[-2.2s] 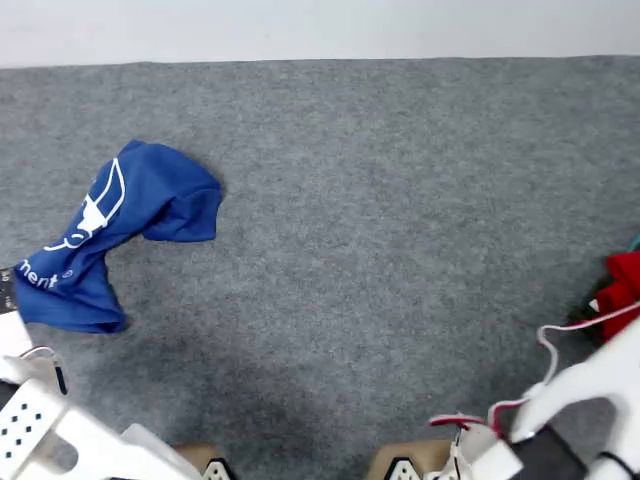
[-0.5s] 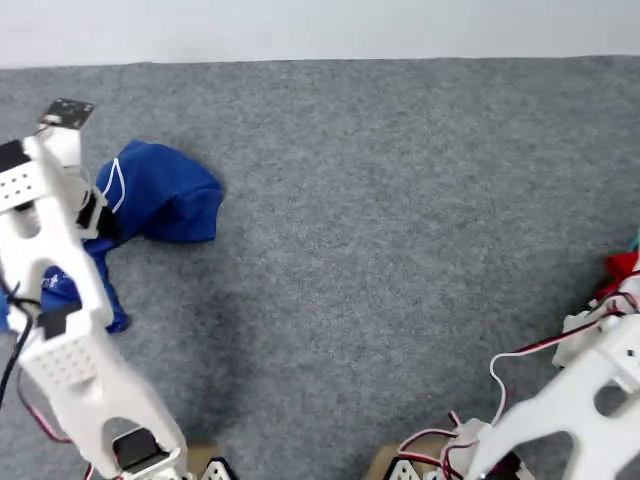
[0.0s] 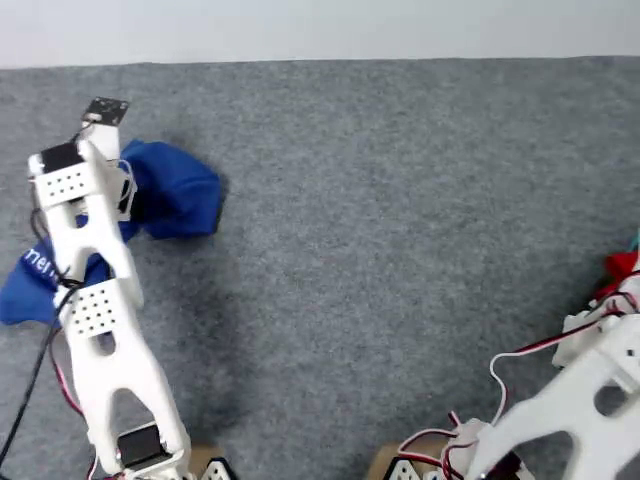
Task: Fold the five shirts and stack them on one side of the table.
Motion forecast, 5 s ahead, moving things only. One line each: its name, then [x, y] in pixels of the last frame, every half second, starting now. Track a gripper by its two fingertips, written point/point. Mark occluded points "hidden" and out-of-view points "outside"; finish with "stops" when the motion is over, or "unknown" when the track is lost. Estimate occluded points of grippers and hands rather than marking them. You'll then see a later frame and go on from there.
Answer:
blue T-shirt with white print: [114, 228] [160, 195] [412, 165] [382, 190] [331, 210] [270, 227] [252, 235] [252, 235] [252, 235] [244, 236] [223, 239]
left gripper: [134, 210]/[139, 216] [196, 160]/[201, 165] [386, 155]/[391, 161] [362, 164]/[367, 170] [296, 177]/[301, 183] [195, 220]/[199, 227] [117, 234]/[130, 246] [148, 224]/[169, 242] [230, 217]/[251, 237] [232, 214]/[247, 231] [151, 220]/[160, 231]
right gripper: [570, 360]/[564, 364] [570, 360]/[564, 364] [570, 360]/[564, 364] [553, 374]/[547, 378] [542, 382]/[537, 386] [540, 381]/[534, 385] [527, 373]/[521, 377] [519, 368]/[512, 373] stops

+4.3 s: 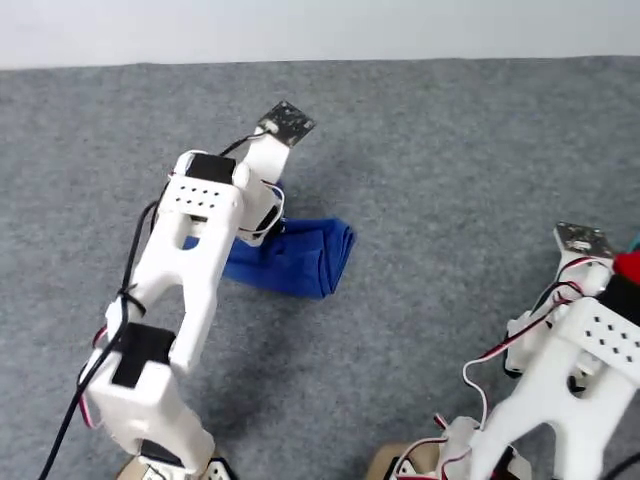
blue T-shirt with white print: [252, 235] [231, 238] [210, 240] [186, 262] [183, 268] stops
left gripper: [264, 212]/[282, 231] [183, 218]/[195, 231] [103, 224]/[108, 231] [70, 270]/[75, 277] [48, 272]/[58, 280] [8, 252]/[27, 262] [40, 275]/[56, 292] [42, 275]/[58, 291] [56, 281]/[65, 298] [69, 292]/[72, 301] [69, 294]/[72, 301]
right gripper: [518, 367]/[511, 372] [518, 367]/[511, 372] [518, 367]/[511, 372] [518, 367]/[511, 372] [466, 319]/[453, 328] [378, 240]/[356, 254] [306, 230]/[284, 246] [301, 238]/[280, 253] [295, 234]/[276, 249] [292, 232]/[274, 246] [287, 247]/[278, 254]

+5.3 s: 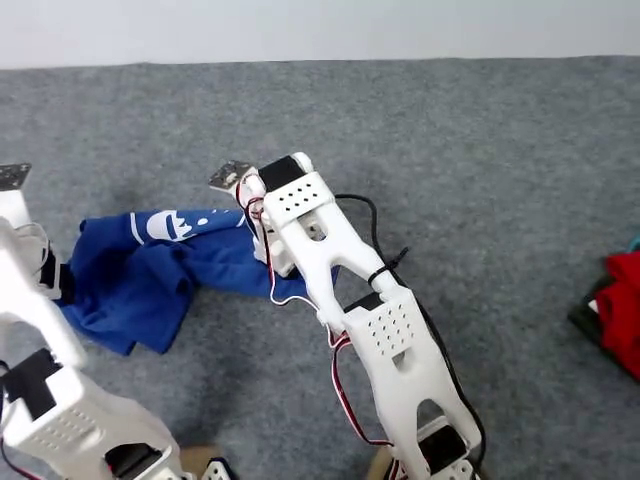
blue T-shirt with white print: [180, 268] [180, 265] [210, 261] [236, 272] [240, 275] [241, 275] [242, 275] [250, 275] [260, 274] stops
left gripper: [70, 294]/[73, 301] [76, 284]/[81, 295] [68, 272]/[85, 286] [88, 270]/[106, 286] [109, 272]/[121, 292] [116, 275]/[125, 293] [120, 277]/[127, 294] [131, 272]/[143, 290] [143, 266]/[162, 284] [203, 309]/[223, 327] [216, 343]/[239, 359]
right gripper: [285, 251]/[279, 256] [283, 225]/[277, 230] [304, 187]/[298, 192] [350, 223]/[343, 228] [371, 218]/[352, 229] [378, 222]/[362, 232] [382, 232]/[374, 239] [386, 218]/[379, 224] [389, 198]/[382, 203] [390, 190]/[383, 195] [390, 191]/[383, 196]

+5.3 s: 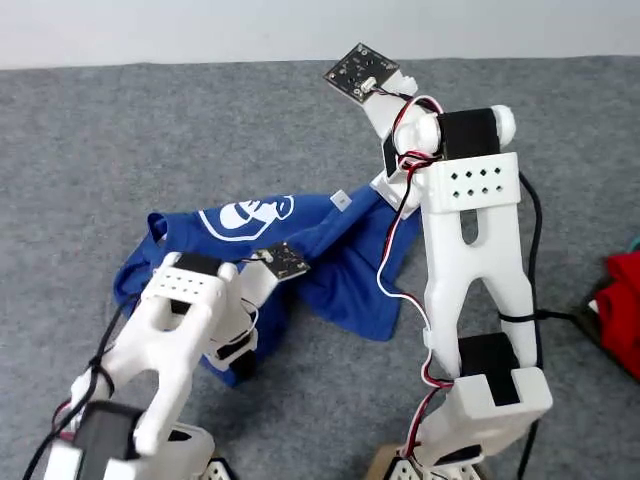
blue T-shirt with white print: [264, 274] [264, 274] [276, 261] [330, 258] [295, 254] [305, 374] [308, 380] [319, 334] [315, 320] [298, 340] [298, 340]
left gripper: [224, 364]/[248, 378] [238, 369]/[244, 375] [225, 316]/[231, 321] [177, 236]/[183, 243] [29, 139]/[48, 158] outside outside [118, 168]/[128, 178] [141, 192]/[150, 200] [180, 232]/[187, 238] [168, 271]/[175, 277]
right gripper: [390, 191]/[383, 196] [390, 191]/[383, 196] [403, 174]/[396, 180] [484, 156]/[474, 163] [588, 202]/[568, 208] [638, 345]/[611, 346] [632, 347]/[604, 348] [598, 273]/[572, 278] [546, 241]/[525, 248] [493, 258]/[474, 265] [423, 231]/[395, 247]

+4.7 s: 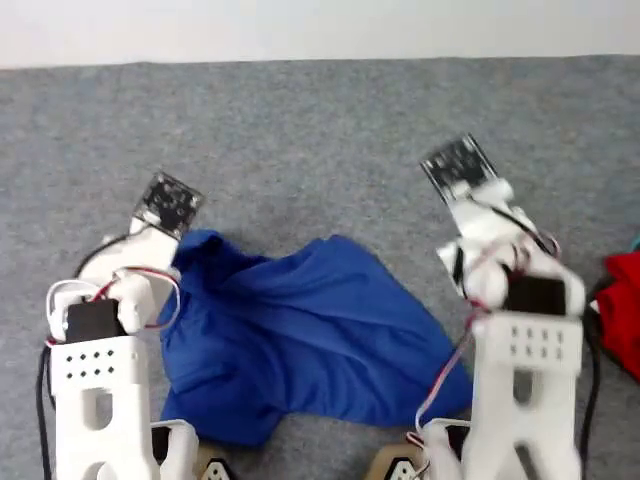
blue T-shirt with white print: [298, 340] [298, 340] [298, 340] [298, 340] [298, 340] [298, 340] [298, 340] [301, 328] [299, 292] [287, 239] [288, 225]
left gripper: [175, 250]/[182, 256] [164, 285]/[170, 291] [162, 284]/[168, 290] [163, 285]/[169, 291] [164, 287]/[170, 293] [165, 288]/[171, 294] [165, 288]/[171, 294] [148, 266]/[155, 272] [114, 210]/[122, 217] [66, 135]/[79, 148] [51, 102]/[69, 122]
right gripper: [495, 245]/[466, 260] [375, 222]/[348, 238] [350, 245]/[328, 259] [348, 242]/[328, 254] [346, 238]/[329, 249] [344, 235]/[329, 244] [344, 243]/[335, 249] [361, 209]/[354, 214] [403, 140]/[395, 146] [492, 91]/[479, 98] [564, 99]/[548, 109]

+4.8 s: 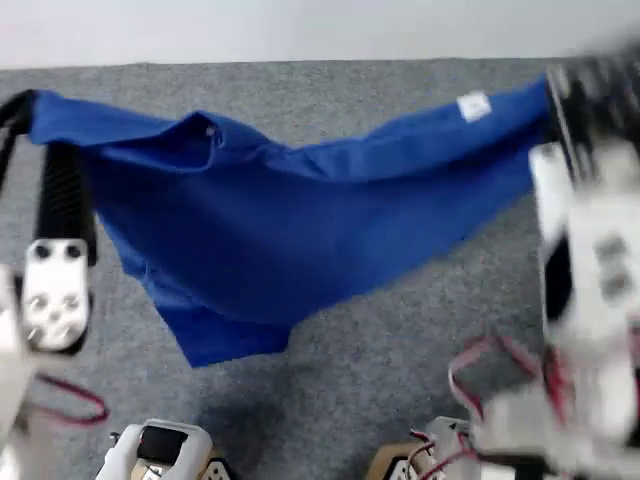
blue T-shirt with white print: [280, 215] [301, 241] [322, 267] [332, 277] [328, 265] [323, 252] [320, 263] [316, 287] [316, 300] [316, 312] [314, 322]
left gripper: [33, 97]/[52, 119] [78, 109]/[94, 127] [124, 122]/[135, 134] [158, 124]/[167, 133] [177, 111]/[185, 119] [195, 99]/[202, 105] [196, 124]/[203, 130] [193, 171]/[199, 177] [194, 222]/[200, 228] [188, 325]/[193, 331] [189, 372]/[192, 385]
right gripper: [570, 86]/[552, 96] [556, 118]/[541, 128] [542, 151]/[530, 159] [524, 160]/[514, 168] [497, 137]/[488, 144] [471, 113]/[463, 119] [454, 128]/[446, 134] [448, 182]/[441, 187] [455, 216]/[448, 221] [469, 269]/[462, 274] [469, 326]/[459, 333]

